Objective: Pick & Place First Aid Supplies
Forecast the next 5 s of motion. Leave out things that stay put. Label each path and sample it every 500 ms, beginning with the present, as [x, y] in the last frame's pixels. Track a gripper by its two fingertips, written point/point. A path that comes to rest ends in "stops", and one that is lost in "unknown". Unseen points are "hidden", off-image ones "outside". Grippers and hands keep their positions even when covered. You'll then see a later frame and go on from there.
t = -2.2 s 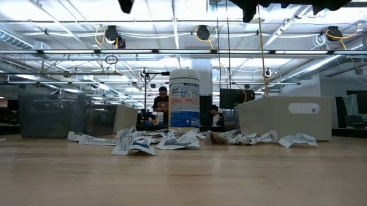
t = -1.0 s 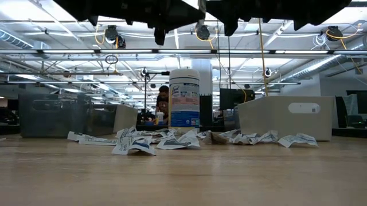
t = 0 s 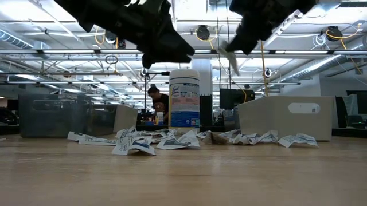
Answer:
white first aid packet: [230, 58] [236, 73] [241, 88] [245, 100] hidden hidden hidden hidden hidden hidden hidden
robot's left gripper: [192, 59]/[195, 52] [191, 60]/[193, 50] [193, 57]/[195, 48] [193, 58]/[195, 51] [192, 59]/[194, 53] [191, 61]/[193, 55] [191, 62]/[193, 55] [186, 67]/[187, 57] [168, 58]/[165, 38] [151, 47]/[146, 20] [148, 46]/[143, 17]
robot's right gripper: [228, 51]/[228, 51] [257, 71]/[257, 71] [245, 88]/[245, 88] [243, 97]/[243, 97] [244, 106]/[244, 106] [241, 88]/[243, 87] [251, 84]/[253, 85] [275, 78]/[272, 81] [313, 51]/[302, 61] outside/[353, 37] outside

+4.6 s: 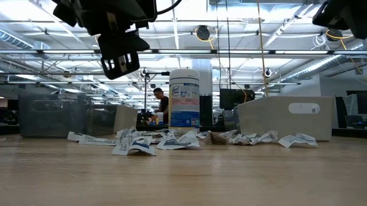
white first aid packet: hidden hidden hidden hidden hidden hidden [341, 33] [312, 58] hidden hidden hidden
robot's left gripper: [148, 46]/[143, 17] [150, 47]/[146, 19] [150, 48]/[146, 20] [150, 48]/[146, 20] [151, 47]/[146, 20] [155, 50]/[151, 24] [155, 51]/[152, 25] [155, 51]/[151, 25] [156, 51]/[151, 26] [143, 93]/[139, 80] [136, 113]/[135, 108]
robot's right gripper: outside/[362, 33] outside outside outside outside outside outside [301, 56]/[301, 56] [281, 86]/[281, 86] [278, 102]/[277, 102] [279, 101]/[274, 102]

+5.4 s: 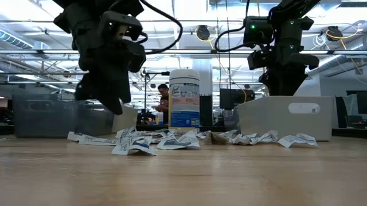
white packet with blue print: [134, 146] [149, 146] [164, 147] [179, 147] [182, 147] [183, 147] [183, 147] [183, 147] [177, 146] [171, 116] [162, 79]
robot's left gripper: [123, 113]/[130, 102] [116, 102]/[131, 86] [112, 106]/[130, 90] [127, 154]/[151, 135] [158, 133]/[177, 110] [164, 132]/[167, 115] [169, 125]/[165, 119] [172, 123]/[170, 117] [175, 144]/[174, 145] [166, 124]/[166, 124] [154, 67]/[153, 67]
robot's right gripper: [280, 101]/[273, 102] [281, 101]/[272, 102] [283, 101]/[275, 102] [288, 102]/[279, 103] [293, 101]/[284, 103] [296, 101]/[287, 103] [300, 101]/[292, 103] [300, 101]/[292, 103] [301, 101]/[293, 103] [301, 101]/[293, 103] [268, 87]/[263, 90]

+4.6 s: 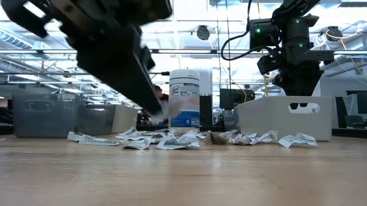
white packet with blue print: [170, 108] [160, 72] [166, 53] [177, 48] [180, 46] [181, 46] [181, 46] [181, 52] [193, 52] [219, 67] [247, 87]
robot's left gripper: [163, 109]/[163, 108] [150, 68]/[150, 68] [165, 62]/[165, 62] [174, 52]/[174, 52] [177, 50]/[177, 50] [177, 51]/[177, 51] [178, 49]/[178, 49] [178, 52]/[177, 48] [178, 65]/[177, 53] [176, 73]/[176, 62] [176, 72]/[175, 61]
robot's right gripper: [300, 100]/[293, 102] [259, 80]/[255, 84] [218, 39]/[217, 47] [212, 42]/[209, 49] [194, 43]/[192, 47] [188, 36]/[186, 41] [187, 37]/[187, 37] [191, 47]/[191, 47] [200, 43]/[200, 43] [220, 55]/[220, 55] [255, 77]/[255, 77]

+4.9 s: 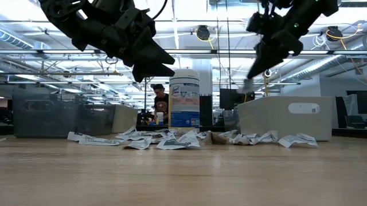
robot's left gripper: [176, 72]/[176, 61] [174, 76]/[174, 63] [158, 56]/[152, 44] [132, 41]/[124, 28] [131, 55]/[125, 43] [133, 74]/[134, 69] [158, 84]/[157, 83] [159, 125]/[155, 129] [164, 124]/[160, 129] [170, 124]/[166, 128] [168, 131]/[166, 133]
robot's right gripper: [249, 74]/[249, 74] [273, 84]/[273, 84] [273, 82]/[269, 84] [269, 80]/[265, 82] [266, 79]/[262, 81] [263, 78]/[258, 79] [263, 78]/[258, 79] [267, 80]/[262, 81] [269, 81]/[263, 82] [269, 81]/[263, 82] [271, 79]/[265, 81]

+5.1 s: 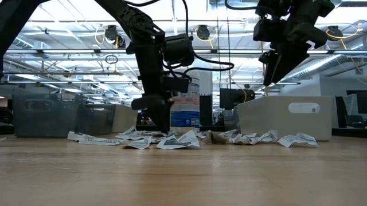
white first aid packet: [167, 134] [167, 134] [164, 117] [169, 100] [172, 79] [181, 57] [186, 47] [187, 45] [186, 46] [186, 47] [220, 71]
robot's left gripper: [169, 131]/[167, 133] [168, 132]/[168, 132] [167, 114]/[167, 114] [171, 94]/[171, 94] [170, 71]/[170, 71] [178, 50]/[178, 50] [184, 36]/[184, 36] [184, 38]/[184, 38] [183, 39]/[183, 39] [183, 40]/[183, 40] [185, 50]/[183, 42]
robot's right gripper: [271, 78]/[265, 81] [267, 76]/[261, 79] [267, 76]/[260, 78] [261, 74]/[256, 76] [236, 62]/[233, 66] [223, 47]/[217, 56] [203, 39]/[199, 48] [195, 31]/[191, 41] [190, 44]/[187, 51] [190, 49]/[190, 49] [219, 68]/[219, 68]

